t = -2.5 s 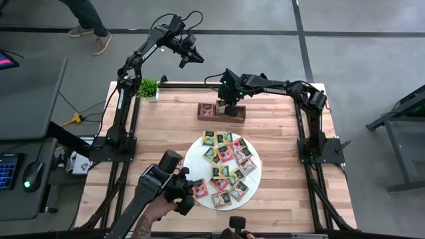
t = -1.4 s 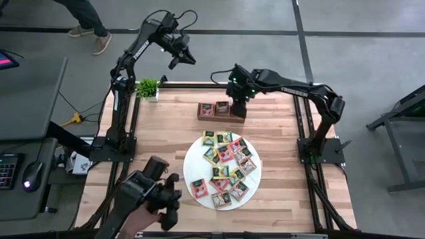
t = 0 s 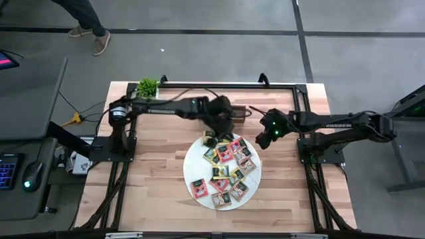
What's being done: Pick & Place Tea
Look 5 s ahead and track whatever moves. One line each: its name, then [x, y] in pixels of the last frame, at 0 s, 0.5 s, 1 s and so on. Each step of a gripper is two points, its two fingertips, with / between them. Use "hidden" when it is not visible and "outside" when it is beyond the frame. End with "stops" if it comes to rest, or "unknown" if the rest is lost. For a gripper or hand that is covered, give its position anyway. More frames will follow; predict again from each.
robot's left gripper: [234, 139]/[233, 141] [241, 148]/[240, 150] [240, 152]/[240, 153] [239, 153]/[239, 154] [238, 154]/[238, 156] stops
robot's right gripper: [256, 143]/[259, 140] [256, 144]/[259, 142] [256, 143]/[259, 141] [256, 145]/[259, 143] [255, 148]/[259, 146] [251, 156]/[255, 154] [247, 159]/[250, 157] [249, 158]/[250, 158] [251, 156]/[251, 156] stops

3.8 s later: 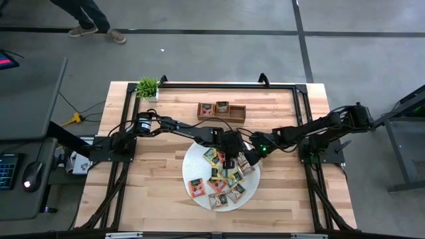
brown tea packet: [242, 158] [242, 158] [243, 159] [244, 159] [243, 158] [243, 151] [243, 139] [237, 123] [227, 112] [223, 108] [224, 108]
robot's left gripper: [237, 154]/[236, 156] [236, 155]/[236, 157] [236, 155]/[236, 157] [236, 155]/[236, 157] [237, 157]/[236, 158] [235, 141]/[235, 143] [232, 131]/[231, 133] [214, 113]/[213, 115] [207, 115]/[207, 117] stops
robot's right gripper: [250, 159]/[250, 158] [251, 156]/[252, 155] [249, 155]/[252, 153] [248, 154]/[249, 153] [249, 155]/[249, 155] [249, 154]/[249, 154] [248, 142]/[248, 142] [241, 111]/[241, 111] [227, 103]/[227, 103] stops

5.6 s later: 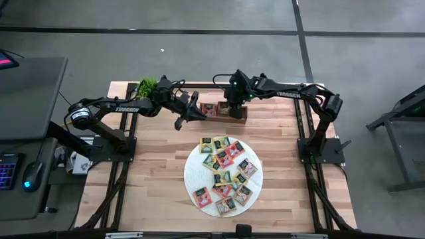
robot's left gripper: [207, 117]/[206, 119] [201, 128]/[200, 130] [197, 135]/[196, 137] [200, 145]/[200, 147] [201, 142]/[201, 143] [202, 139]/[201, 141] [199, 139]/[200, 141] [197, 138]/[201, 140] [197, 141]/[201, 143] [200, 139]/[204, 140] [201, 140]/[202, 140]
robot's right gripper: [227, 105]/[227, 103] [219, 118]/[219, 117] [211, 136]/[211, 136] [209, 149]/[209, 149] stops

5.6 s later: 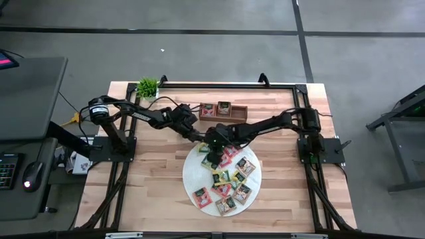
yellow-green tea packet: [205, 145] [208, 137] [214, 128] [219, 119] [220, 116] [221, 116] [224, 114] [230, 112] [236, 110] [240, 108] [240, 109]
robot's left gripper: [202, 139]/[202, 139] [205, 132]/[205, 132] [211, 123]/[211, 123] [216, 113]/[216, 113] [217, 112]/[217, 112] [218, 111]/[218, 111] [218, 111]/[218, 112] [215, 105]/[214, 113] [212, 103]/[210, 111] stops
robot's right gripper: [208, 147]/[208, 147] [211, 137]/[212, 135] [221, 116]/[223, 110] [224, 118]/[226, 111] [227, 117]/[229, 110] [227, 114]/[227, 113] [228, 114]/[228, 114] [236, 111]/[236, 111] [241, 108]/[241, 108] [244, 107]/[244, 107] [244, 107]/[244, 106]

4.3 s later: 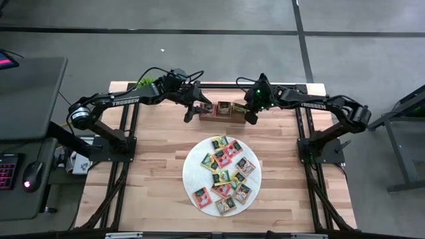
robot's left gripper: [212, 103]/[210, 112] [212, 103]/[210, 112] [212, 103]/[210, 112] [213, 117]/[211, 125] [219, 133]/[216, 140] [225, 148]/[225, 148] [230, 153]/[230, 153] [232, 154]/[232, 154] [230, 150]/[230, 150] stops
robot's right gripper: [243, 107]/[243, 107] [244, 107]/[244, 107] [243, 109]/[245, 105] [241, 113]/[244, 108] [242, 128]/[244, 124] [243, 137]/[246, 133] [241, 136]/[244, 133] [241, 137]/[244, 134] [239, 140]/[242, 137] [237, 141]/[240, 138] [236, 141]/[241, 138]

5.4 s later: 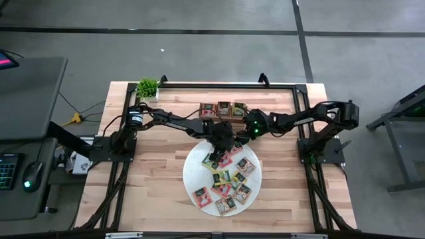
pink tea packet: [233, 149] [233, 149] [233, 149] [233, 149] [233, 149] [232, 147] [231, 144] [233, 142] [236, 127] [238, 115] [234, 114]
robot's left gripper: [229, 151]/[229, 151] [228, 152]/[228, 152] [228, 152]/[228, 152] [228, 152]/[228, 152] [228, 153]/[228, 154] [224, 152]/[223, 153] [222, 143]/[222, 143] [222, 123]/[222, 124] [216, 106]/[216, 107] [219, 117]/[218, 118] [227, 111]/[224, 119]
robot's right gripper: [234, 140]/[239, 138] [232, 142]/[236, 140] [234, 141]/[235, 141] [235, 141]/[235, 141] [235, 139]/[235, 139] [234, 137]/[234, 137] [233, 139]/[233, 139] [235, 134]/[235, 134] [239, 121]/[239, 121] [240, 110]/[240, 110] [237, 113]/[237, 113]

